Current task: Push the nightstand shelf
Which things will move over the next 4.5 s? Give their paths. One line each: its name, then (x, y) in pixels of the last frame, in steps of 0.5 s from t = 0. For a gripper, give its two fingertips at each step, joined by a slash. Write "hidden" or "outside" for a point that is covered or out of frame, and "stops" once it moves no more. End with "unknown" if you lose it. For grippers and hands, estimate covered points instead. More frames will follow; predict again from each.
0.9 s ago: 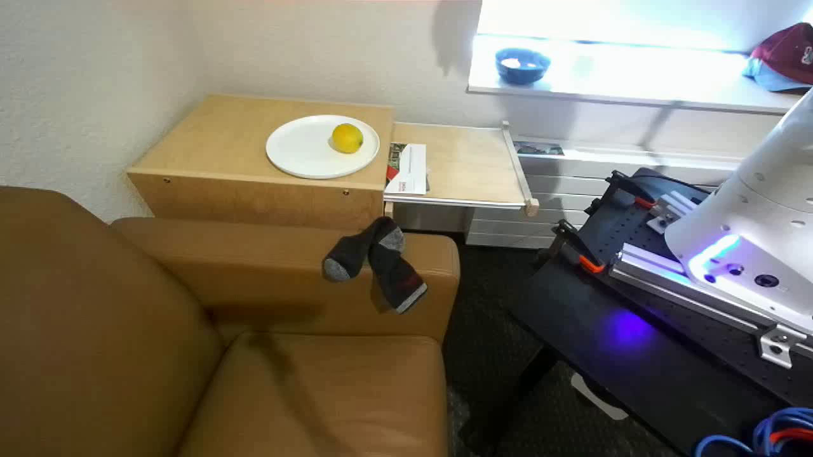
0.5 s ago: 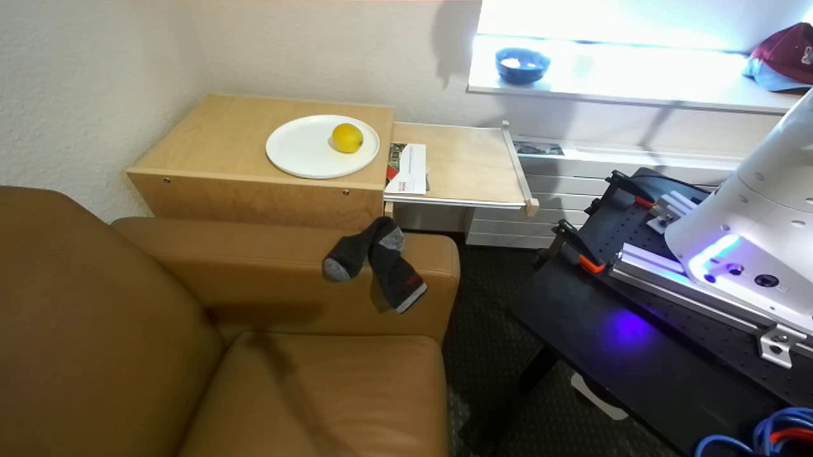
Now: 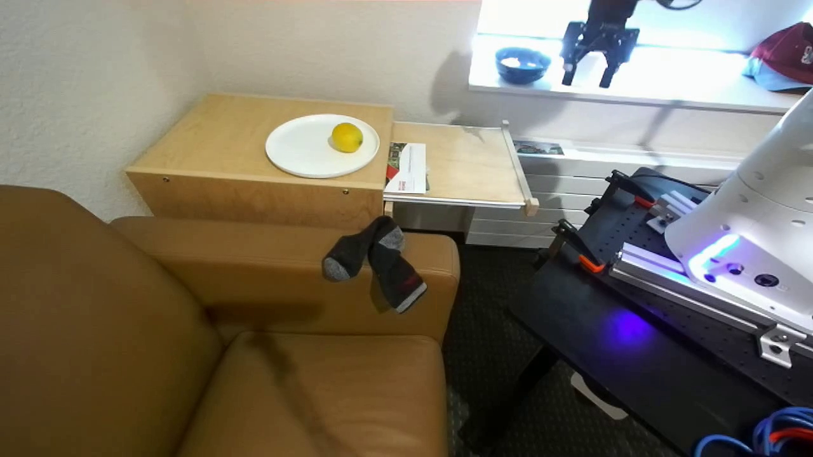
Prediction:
wooden pull-out shelf: (457, 165) (457, 165) (457, 165) (457, 165) (455, 165) (441, 165) (409, 162) (402, 162) (395, 161) (391, 161)
black robot gripper: (567, 84)/(605, 86) (557, 144)/(599, 148) (552, 166)/(591, 174) (542, 162)/(580, 171) (523, 163)/(561, 170) (505, 165)/(541, 170) (476, 163)/(512, 167) (475, 167)/(511, 170) (473, 172)/(510, 173) (473, 174)/(509, 175)

